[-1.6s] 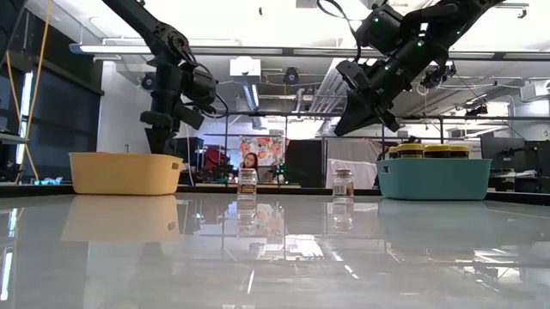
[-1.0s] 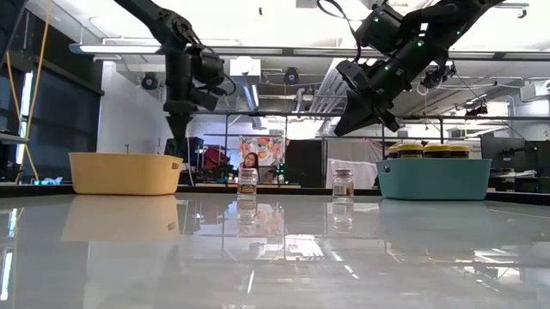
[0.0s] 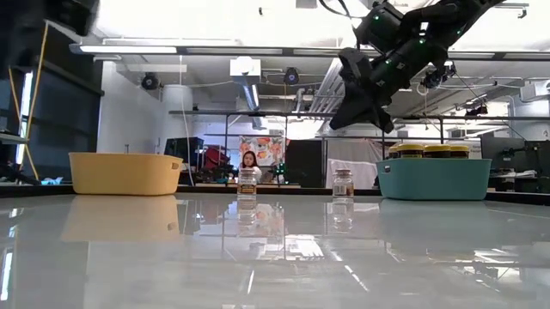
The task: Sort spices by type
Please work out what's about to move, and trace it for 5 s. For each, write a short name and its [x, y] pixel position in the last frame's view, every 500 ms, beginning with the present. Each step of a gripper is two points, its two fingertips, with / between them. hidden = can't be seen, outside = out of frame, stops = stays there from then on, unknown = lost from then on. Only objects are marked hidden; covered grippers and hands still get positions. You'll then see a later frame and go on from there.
robot's right gripper: [330, 129]/[331, 129] [327, 98]/[341, 125] [326, 98]/[344, 129] [339, 111]/[354, 138] stops

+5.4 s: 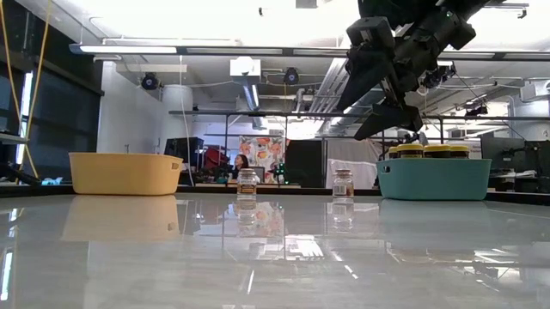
red-lidded rectangular spice container: hidden hidden [6, 54] [137, 85] [134, 121] [129, 129] [126, 134] stops
robot's left gripper: outside outside outside [127, 73]/[144, 71] [126, 111]/[140, 110] [122, 119]/[137, 119] [115, 124]/[131, 125] [122, 127]/[138, 128] [119, 126]/[138, 128] [121, 127]/[140, 129] [121, 127]/[143, 129]

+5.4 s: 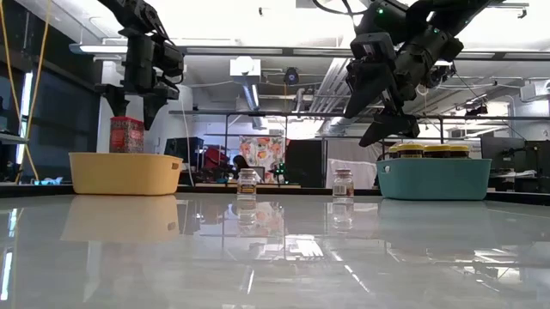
small glass spice jar: [343, 184] [343, 184] [343, 184] [343, 184] [343, 184] [343, 184] [343, 184] [343, 184] [343, 184] [343, 184] [379, 184]
robot's left gripper: [121, 127]/[145, 129] [126, 129]/[150, 129] [139, 115]/[163, 114] [213, 76]/[231, 66] [220, 78]/[240, 60] [238, 23]/outside outside stops
robot's right gripper: [347, 121]/[361, 147] [347, 121]/[361, 147] [347, 121]/[361, 147] [331, 98]/[341, 124] [324, 69]/[333, 91] [326, 150]/[341, 154] [335, 171]/[352, 172] [334, 178]/[349, 179] [333, 179]/[346, 180] [335, 179]/[346, 180] [332, 173]/[338, 174]

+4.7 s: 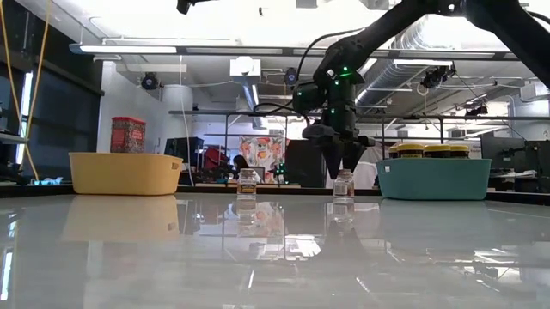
small glass spice jar: [343, 184] [403, 185] [467, 187] [467, 187] [467, 187] [467, 187] [467, 187] [469, 177] [474, 153] [521, 36] hidden
robot's left gripper: outside outside outside [235, 1]/outside [233, 8]/outside stops
robot's right gripper: [335, 179]/[347, 180] [329, 155]/[333, 157] [351, 130]/[355, 135] [441, 93]/[431, 106] [480, 125]/[455, 139] [474, 185]/[442, 188] [481, 197]/[448, 196] [471, 207]/[449, 205] [477, 173]/[458, 175] [522, 33]/[503, 64] outside

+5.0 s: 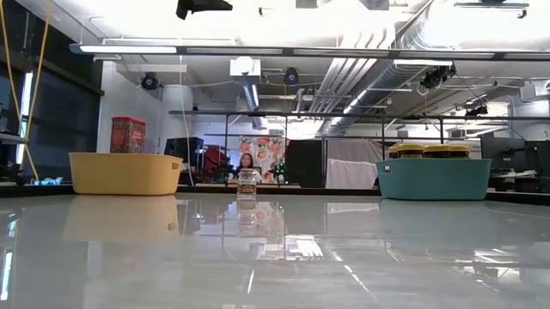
robot's right gripper: outside outside outside outside outside [525, 23]/[544, 51] outside outside outside outside outside

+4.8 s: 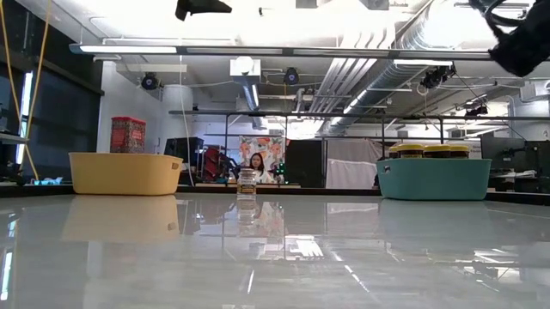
robot's left gripper: [232, 11]/outside [232, 11]/outside [233, 15]/outside [234, 16]/outside [234, 16]/outside [237, 13]/outside outside outside outside stops

